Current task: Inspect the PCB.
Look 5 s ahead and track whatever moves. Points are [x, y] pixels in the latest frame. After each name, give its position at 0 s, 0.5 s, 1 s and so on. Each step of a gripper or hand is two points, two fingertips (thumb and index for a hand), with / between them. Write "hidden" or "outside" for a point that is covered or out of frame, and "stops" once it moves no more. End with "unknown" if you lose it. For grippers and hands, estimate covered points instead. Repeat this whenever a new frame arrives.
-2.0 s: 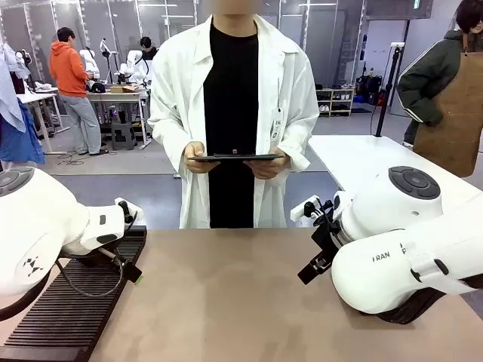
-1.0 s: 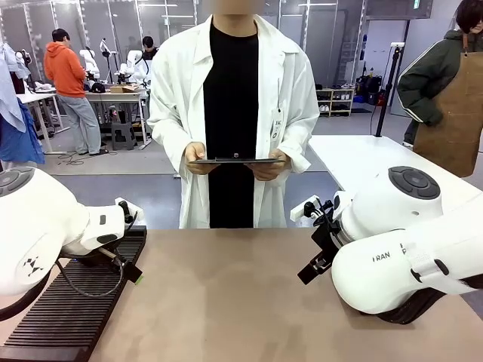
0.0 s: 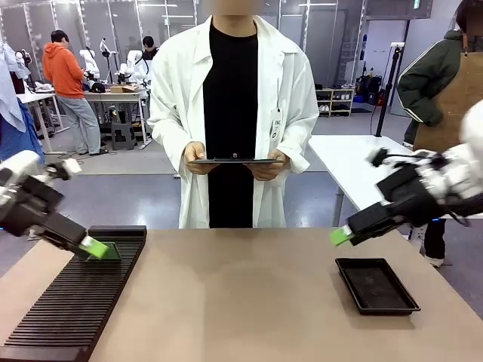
robot's left gripper: [100, 252]/[90, 255] outside outside outside outside outside [44, 242]/[39, 214] [45, 244]/[41, 216] [43, 251]/[53, 218] [61, 247]/[77, 218] [70, 254]/[85, 228]
robot's right gripper: [354, 242]/[339, 239] [451, 252]/[461, 232] outside outside stops

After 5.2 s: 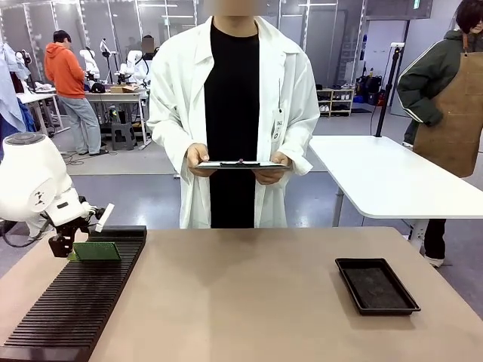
green circuit board: [96, 251] [96, 251] [96, 250] [97, 249] [88, 238] [87, 232] [90, 233] [104, 228] [127, 212] [142, 204] [145, 204]
hand on the left: [206, 160]/[217, 170] [206, 160]/[217, 170] [206, 160]/[216, 170] [205, 160]/[216, 170] [205, 160]/[216, 170] [202, 160]/[215, 170] [198, 162]/[212, 171] [197, 162]/[211, 172] [199, 163]/[211, 173] [202, 163]/[211, 174] [205, 163]/[207, 175]
hand on the right: [272, 160]/[252, 170] [272, 160]/[252, 170] [271, 160]/[252, 170] [271, 160]/[252, 170] [271, 160]/[252, 170] [271, 159]/[252, 170] [263, 158]/[252, 172] stops
robot's left gripper: [72, 258]/[86, 232] [81, 258]/[83, 255] [80, 258]/[81, 255] [80, 255]/[80, 254] [64, 245]/[65, 244] [77, 252]/[77, 252] [78, 253]/[78, 253] [89, 253]/[89, 253] [127, 221]/[128, 222] [148, 212]/[148, 212] [149, 212]/[149, 213]

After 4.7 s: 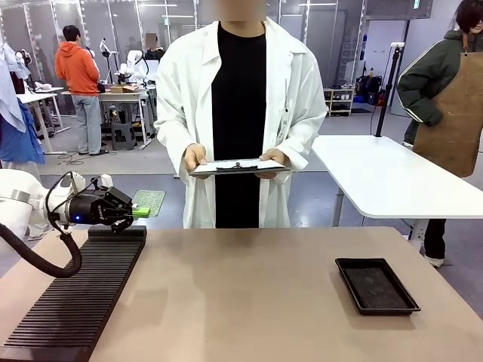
green circuit board: [146, 204] [145, 204] [145, 204] [145, 204] [145, 204] [145, 203] [146, 202] [149, 197] [173, 169] [217, 139] [241, 130]
clipboard with white paper: [239, 167] [239, 168] [249, 172] [263, 171] [260, 166] [253, 167] [245, 170] [239, 175] [239, 181] [233, 172] [237, 169]
pink pen: [238, 164] [239, 167] [248, 171] [264, 171] [261, 166] [255, 166] [245, 171] [238, 176] [239, 183] [233, 172] [237, 169]
hand on the left: [204, 163]/[211, 175] [205, 163]/[205, 176] [194, 164]/[202, 177] [158, 169]/[177, 178] [145, 185]/[157, 188] [141, 191]/[150, 192] [142, 191]/[150, 192] [146, 187]/[149, 190] [170, 159]/[165, 167] [203, 133]/[204, 140] [224, 125]/[228, 132]
hand on the right: [260, 158]/[255, 174] [262, 159]/[258, 176] [271, 161]/[270, 177] [284, 162]/[285, 175] [277, 158]/[278, 170] [271, 157]/[272, 170] [266, 160]/[267, 173] [263, 163]/[264, 177] [263, 166]/[266, 181] [260, 161]/[262, 176] [262, 160]/[264, 174]
robot's left gripper: [150, 212]/[150, 213] [149, 212]/[149, 213] [149, 212]/[149, 213] [149, 212]/[149, 213] [149, 212]/[149, 213] [149, 212]/[149, 213] [149, 210]/[149, 214] [142, 198]/[145, 225] stops

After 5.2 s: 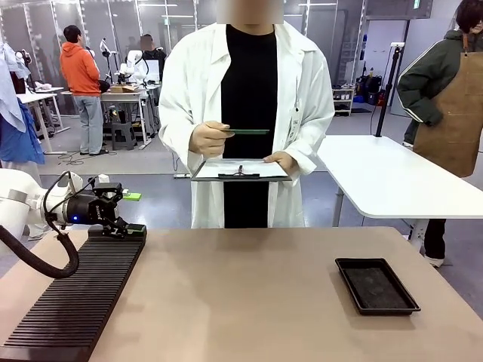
green circuit board: [246, 132] [243, 133] [243, 134] [247, 131] [251, 126] [256, 122] [276, 147] [295, 175] [307, 186] [316, 188] [318, 189]
clipboard with white paper: [241, 170] [239, 168] [239, 169] [242, 173] [247, 177] [251, 181] [253, 182] [258, 185] [269, 187] [274, 186] [276, 186]
pink pen: [241, 169] [239, 167] [239, 169] [242, 173] [247, 177] [252, 182] [254, 182] [259, 186] [268, 188] [274, 187] [276, 187]
hand on the left: [229, 127]/[234, 134] [222, 126]/[232, 134] [226, 130]/[233, 137] [230, 131]/[236, 138] [234, 130]/[239, 138] [237, 130]/[242, 137] [260, 149]/[262, 157] [281, 170]/[277, 179] [293, 179]/[287, 189] [300, 182]/[294, 192] [302, 182]/[296, 192]
hand on the right: [264, 160]/[266, 174] [264, 159]/[266, 173] [264, 160]/[266, 174] [264, 162]/[267, 175] [266, 163]/[269, 175] [267, 165]/[271, 176] [268, 165]/[272, 176] [275, 166]/[278, 180] [285, 170]/[288, 183] [290, 171]/[292, 184] [292, 172]/[294, 185]
robot's left gripper: [142, 198]/[144, 226] [130, 190]/[135, 218] [31, 190]/[45, 223] outside outside stops
robot's right gripper: outside outside outside outside outside outside outside outside outside [430, 238]/[442, 192] [366, 217]/[368, 171]

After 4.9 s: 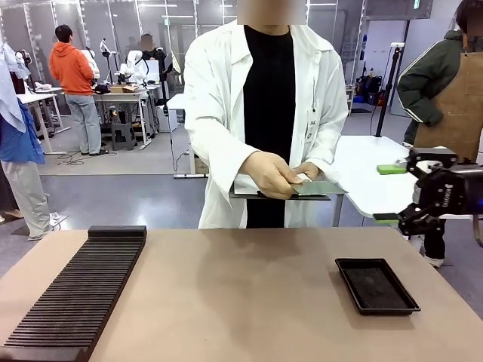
green circuit board: [318, 189] [317, 190] [315, 190] [311, 191] [309, 192] [308, 193] [308, 193] [308, 193] [307, 193] [311, 194] [316, 196]
clipboard with white paper: [276, 186] [275, 187] [272, 187] [270, 187] [270, 187] [270, 188] [271, 188] [270, 188] [268, 187] [259, 184] [249, 182]
pink pen: [276, 187] [275, 188] [272, 188] [270, 188] [270, 188] [270, 188] [271, 189] [270, 189] [268, 188] [260, 186] [250, 183]
hand on the left: [302, 182]/[296, 192] [301, 183]/[294, 193] [297, 183]/[291, 193] [295, 183]/[289, 194] [293, 183]/[287, 194] [292, 183]/[286, 195] [291, 183]/[285, 195] [291, 183]/[285, 195] [274, 166]/[276, 202] [261, 164]/[262, 197] [251, 168]/[247, 187]
hand on the right: [292, 172]/[294, 185] [291, 172]/[294, 185] [289, 173]/[292, 185] [288, 173]/[291, 186] [288, 173]/[291, 186] [288, 173]/[291, 186] [288, 173]/[291, 186] [288, 173]/[291, 186] [285, 172]/[288, 184] [277, 171]/[280, 184] [269, 169]/[271, 183]
robot's right gripper: [373, 217]/[376, 171] [338, 218]/[337, 173] [311, 215]/[310, 179] [299, 208]/[299, 180] [296, 198]/[296, 194] stops

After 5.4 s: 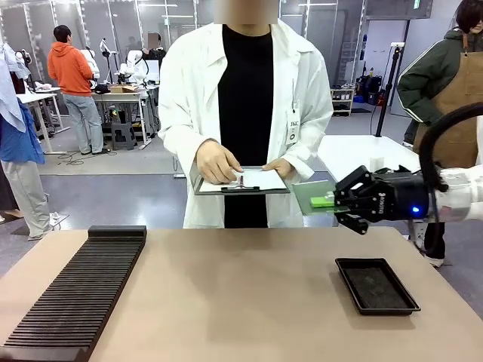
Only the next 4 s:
green circuit board: [320, 198] [353, 225] [381, 255] [380, 258] [376, 265] [373, 272] [368, 278] [371, 280] [372, 284]
clipboard with white paper: [241, 180] [229, 166] [220, 151] [224, 150] [226, 150] [229, 150] [229, 154] [237, 175] [244, 175]
pink pen: [241, 181] [231, 152] [225, 122] [229, 124] [227, 126] [225, 127] [211, 131] [192, 135] [192, 140]
hand on the left: [242, 171]/[235, 179] [237, 148]/[231, 156] [230, 120]/[229, 127] [234, 125]/[233, 133] [232, 127]/[231, 135] [230, 129]/[229, 137] [217, 131]/[215, 141] [198, 134]/[194, 142] [196, 140]/[195, 147]
hand on the right: [263, 168]/[264, 183] [262, 157]/[252, 170] [264, 146]/[240, 158] [267, 146]/[241, 158] [268, 146]/[241, 158] [269, 146]/[241, 158] [253, 149]/[236, 160] [251, 162]/[247, 179] [254, 161]/[253, 179]
robot's right gripper: [312, 206]/[312, 205] [353, 240]/[353, 239] [377, 267]/[376, 266] [375, 270]/[374, 269] [370, 280]/[369, 279] [369, 284]/[367, 282] [375, 289]/[359, 274] [383, 283]/[359, 268] [399, 278]/[369, 263]

